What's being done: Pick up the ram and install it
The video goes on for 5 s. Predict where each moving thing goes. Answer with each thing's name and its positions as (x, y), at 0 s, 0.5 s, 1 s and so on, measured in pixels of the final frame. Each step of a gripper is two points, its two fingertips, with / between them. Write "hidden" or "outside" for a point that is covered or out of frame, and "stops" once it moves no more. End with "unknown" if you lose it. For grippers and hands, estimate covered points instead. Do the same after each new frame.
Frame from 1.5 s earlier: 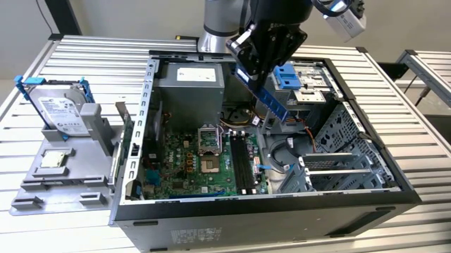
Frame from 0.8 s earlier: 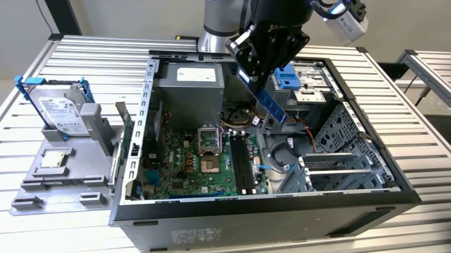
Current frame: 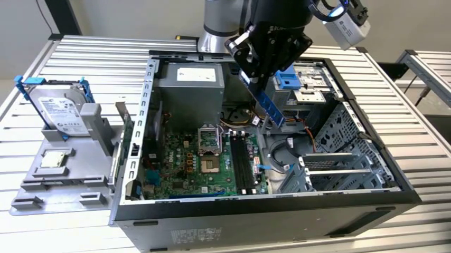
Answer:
blue RAM stick: (261, 97) (261, 98) (261, 100) (261, 101) (261, 102) (261, 103) (261, 103) (265, 105) (270, 107) (274, 109) (277, 110)
black robot gripper: (254, 94)/(259, 92) (254, 95)/(259, 93) (254, 96)/(259, 94) (255, 97)/(260, 95) (255, 97)/(261, 96) (256, 98)/(261, 96) (256, 98)/(262, 97) (260, 100)/(265, 98) (265, 102)/(270, 100) (269, 103)/(275, 102) (272, 104)/(278, 103)

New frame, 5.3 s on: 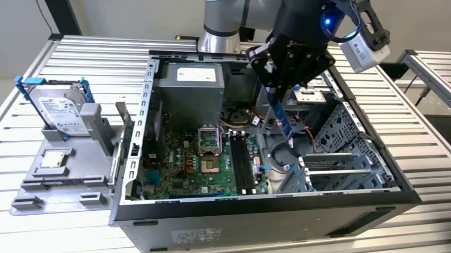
blue RAM stick: (278, 110) (278, 111) (278, 111) (278, 111) (278, 113) (277, 117) (276, 120) (274, 122) (273, 125) (272, 126) (271, 128)
black robot gripper: (273, 105)/(278, 103) (273, 105)/(279, 104) (273, 105)/(279, 104) (273, 105)/(279, 104) (273, 108)/(278, 106) (272, 111)/(278, 110) (271, 114)/(276, 113) (269, 117)/(275, 116) (269, 119)/(274, 118) (268, 121)/(274, 121) (268, 124)/(273, 123)

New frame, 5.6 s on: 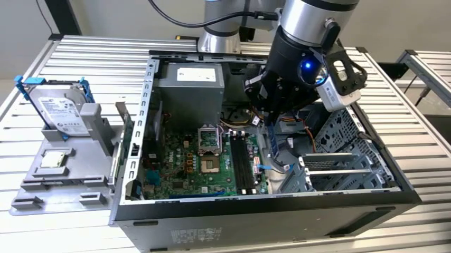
blue RAM stick: (271, 131) (269, 134) (267, 138) (263, 141) (259, 143) (257, 146) (256, 148) (255, 149) (253, 151) (252, 154) (252, 156)
black robot gripper: (267, 126)/(273, 126) (265, 129)/(271, 129) (264, 132)/(269, 131) (260, 135)/(265, 135) (256, 139)/(261, 138) (254, 141)/(260, 140) (253, 142)/(259, 142) (252, 144)/(257, 143) (250, 146)/(256, 145) (249, 149)/(255, 148) (249, 151)/(254, 150)

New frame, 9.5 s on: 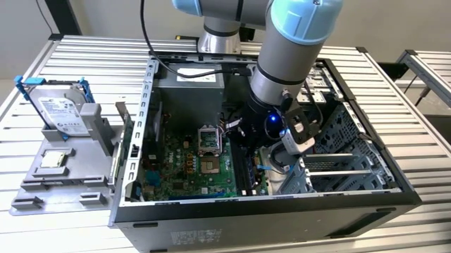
black robot gripper: (247, 157)/(253, 156) (248, 157)/(253, 156) (248, 157)/(254, 156) (248, 157)/(254, 156) (247, 157)/(253, 157) (246, 157)/(254, 156) (246, 156)/(255, 155) (246, 154)/(257, 153) (248, 149)/(258, 149) (250, 147)/(258, 146) (251, 147)/(256, 146)

